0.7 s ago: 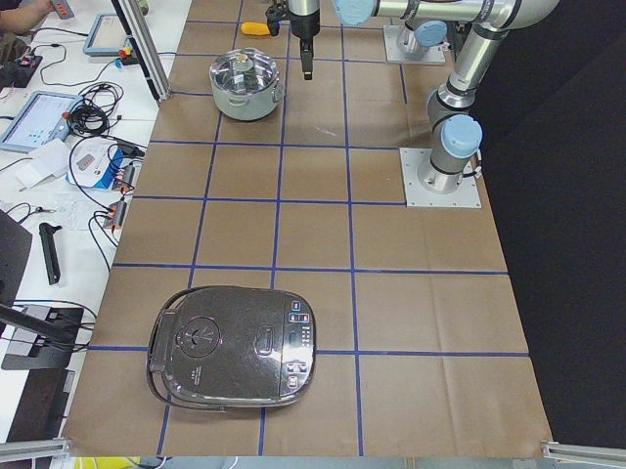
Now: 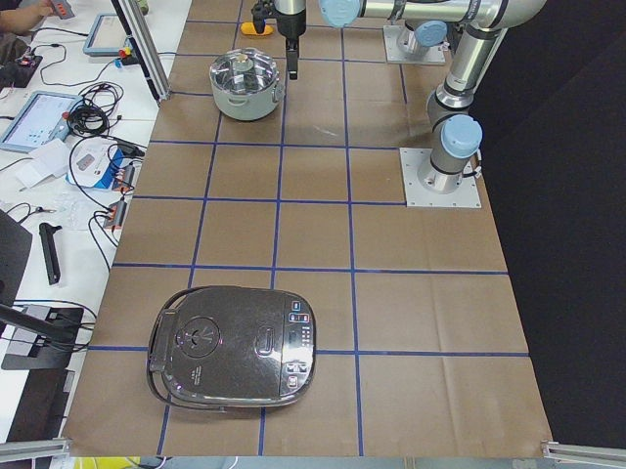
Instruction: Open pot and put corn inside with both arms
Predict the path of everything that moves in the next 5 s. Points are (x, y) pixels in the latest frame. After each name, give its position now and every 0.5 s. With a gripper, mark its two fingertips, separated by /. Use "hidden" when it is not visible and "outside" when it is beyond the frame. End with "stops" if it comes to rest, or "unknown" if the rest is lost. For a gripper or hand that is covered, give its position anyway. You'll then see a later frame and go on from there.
glass pot lid: (244, 70) (244, 70) (244, 70) (244, 70) (244, 70) (243, 68) (243, 65) (240, 88) (236, 135) (236, 164) (239, 170)
yellow corn cob: (256, 29) (256, 29) (256, 29) (256, 29) (256, 29) (256, 29) (256, 29) (252, 25) (244, 18) (237, 38) hidden
left gripper: (293, 80)/(292, 73) (261, 69)/(261, 62) (236, 60)/(237, 55) (238, 64)/(239, 58) (239, 67)/(240, 61) (240, 65)/(240, 60) (240, 59)/(240, 55) (237, 82)/(237, 78) (231, 131)/(232, 126) (232, 161)/(233, 156) (235, 162)/(236, 155)
right gripper: outside outside outside outside outside outside outside outside (240, 23)/(240, 17) (233, 43)/(233, 37) (237, 68)/(237, 62)

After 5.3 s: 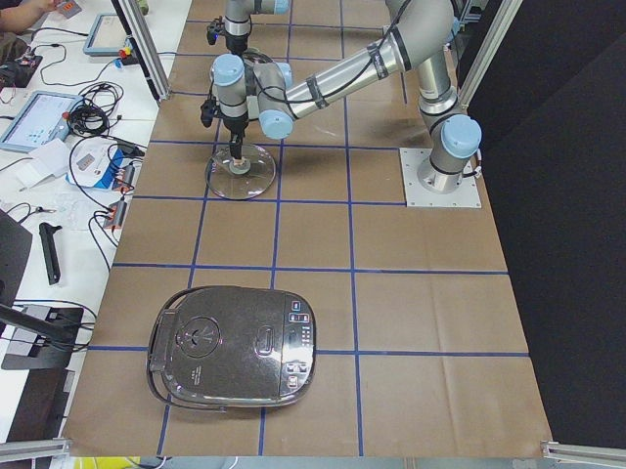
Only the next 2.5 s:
left gripper: (237, 160)/(238, 152) (254, 132)/(254, 125) (270, 105)/(270, 97) (287, 78)/(286, 71) stops

